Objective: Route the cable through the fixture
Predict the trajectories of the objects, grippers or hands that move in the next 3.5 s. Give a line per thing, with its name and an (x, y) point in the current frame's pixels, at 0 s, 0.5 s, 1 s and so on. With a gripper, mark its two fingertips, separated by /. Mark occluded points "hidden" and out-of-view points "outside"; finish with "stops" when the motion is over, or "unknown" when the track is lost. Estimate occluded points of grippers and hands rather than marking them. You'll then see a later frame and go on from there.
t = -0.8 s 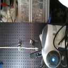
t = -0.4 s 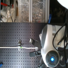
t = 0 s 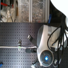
white cable: (34, 47) (34, 47) (34, 47) (34, 47) (34, 46) (34, 45) (34, 45) (34, 45)
robot's right gripper: (40, 46)/(40, 45) (38, 46)/(38, 45) (37, 47)/(37, 46) (35, 46)/(35, 46) (35, 46)/(35, 45) (33, 46)/(34, 45) (33, 45)/(33, 44) (33, 44)/(33, 44)

